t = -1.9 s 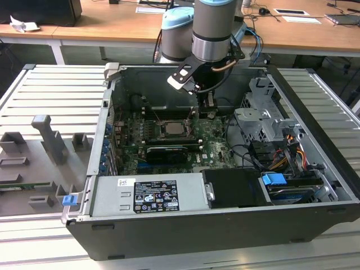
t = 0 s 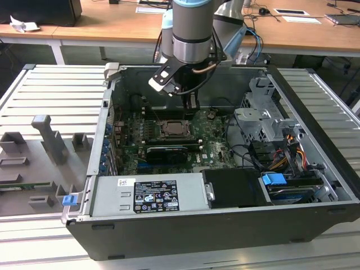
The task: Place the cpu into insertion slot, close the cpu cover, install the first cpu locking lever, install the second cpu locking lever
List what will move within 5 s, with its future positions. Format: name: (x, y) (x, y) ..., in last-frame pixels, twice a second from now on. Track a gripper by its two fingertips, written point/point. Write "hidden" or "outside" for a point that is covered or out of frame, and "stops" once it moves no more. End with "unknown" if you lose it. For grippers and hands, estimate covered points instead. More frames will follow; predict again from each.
gripper: (188, 121)/(188, 121) (185, 124)/(185, 123) (180, 124)/(180, 124) (177, 124)/(177, 124) (176, 124)/(176, 124) (176, 124)/(176, 124) (176, 124)/(176, 124) (176, 123)/(176, 122) (176, 122)/(176, 121) (176, 113)/(176, 112) (176, 112)/(176, 112)

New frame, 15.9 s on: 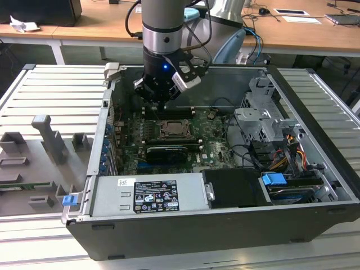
gripper: (161, 114)/(161, 114) (155, 115)/(155, 115) (151, 115)/(151, 115) (150, 115)/(150, 115) (148, 115)/(148, 115) (147, 114)/(146, 114) stops

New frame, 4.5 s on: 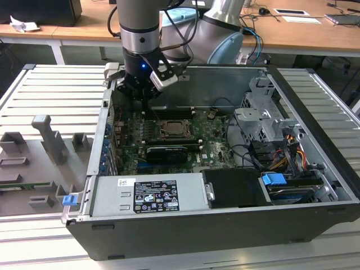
second metal CPU locking lever: (153, 111) (153, 111) (153, 111) (154, 111) (154, 110) (156, 110) (157, 109) stops
gripper: (145, 112)/(145, 112) (145, 112)/(145, 112) (145, 112)/(145, 112) (146, 112)/(146, 112) (147, 112)/(147, 112) (150, 112)/(150, 112) (153, 112)/(153, 112) (155, 112)/(155, 112) (158, 112)/(157, 112) (160, 112)/(160, 112) (163, 112)/(163, 112)

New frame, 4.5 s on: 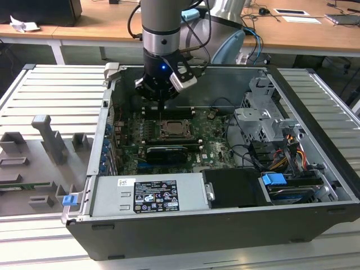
gripper: (160, 112)/(160, 112) (163, 112)/(163, 112) (168, 112)/(168, 112) (168, 113)/(168, 113) (166, 115)/(166, 115) (162, 115)/(162, 115) (159, 115)/(159, 115) (159, 112)/(159, 112) (156, 112)/(156, 112) (156, 110)/(156, 110) (156, 108)/(156, 109)

